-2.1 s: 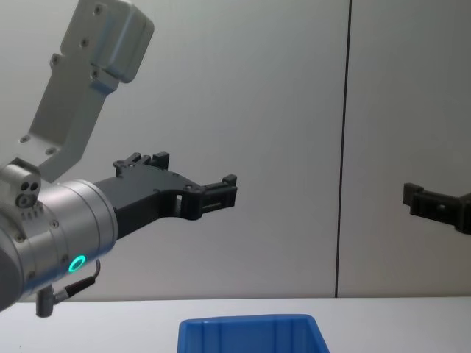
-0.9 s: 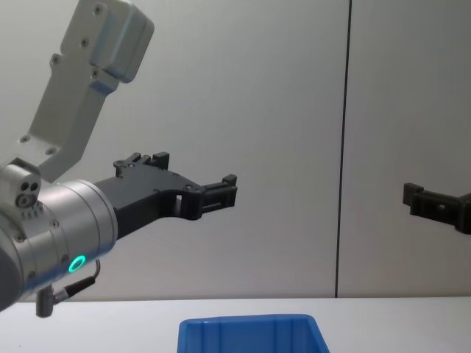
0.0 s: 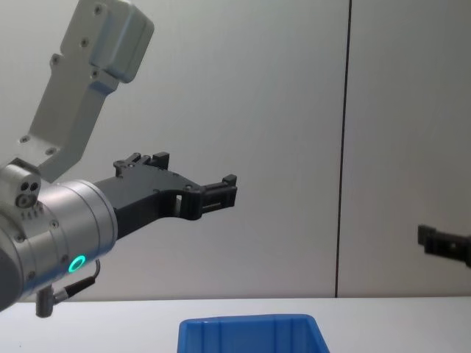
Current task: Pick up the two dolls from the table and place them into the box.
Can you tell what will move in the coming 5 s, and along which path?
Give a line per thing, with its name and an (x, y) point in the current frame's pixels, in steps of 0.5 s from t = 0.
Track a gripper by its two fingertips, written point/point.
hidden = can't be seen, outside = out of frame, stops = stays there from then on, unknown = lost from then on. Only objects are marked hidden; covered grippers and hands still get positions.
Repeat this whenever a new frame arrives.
blue round toy: hidden hidden hidden hidden hidden hidden hidden (395, 304) (348, 279) hidden hidden
right gripper: (423, 234)/(470, 224) (435, 296)/(470, 285) outside outside outside outside outside (383, 290)/(408, 288) (303, 270)/(331, 263) (220, 279)/(253, 263) (277, 303)/(311, 290)

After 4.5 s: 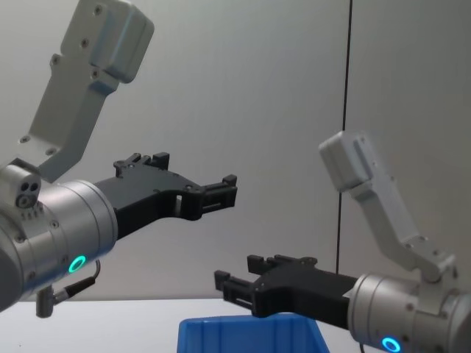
tan animal figurine: hidden hidden hidden hidden hidden hidden hidden (362, 351) (331, 307) hidden hidden
right gripper: (220, 279)/(253, 263) (277, 303)/(311, 290) (333, 328)/(369, 316) (390, 352)/(428, 343) outside outside outside outside (319, 322)/(349, 311) (244, 289)/(285, 273) (243, 294)/(297, 274)

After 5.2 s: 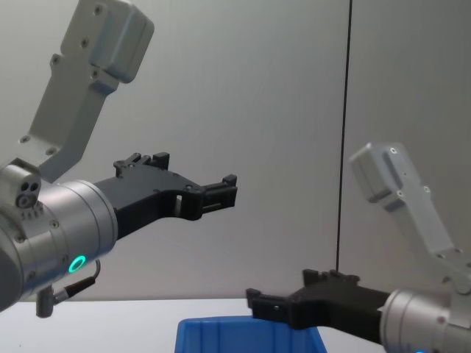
left gripper: (163, 158)/(231, 182) (163, 158)/(231, 182) (148, 173)/(218, 194) (111, 225)/(184, 239) (70, 296)/(145, 307) outside outside outside outside outside outside
right gripper: (252, 296)/(309, 277) (314, 299)/(375, 283) (377, 302)/(444, 289) (408, 303)/(468, 291) (418, 304)/(470, 292) (422, 304)/(470, 292) stops

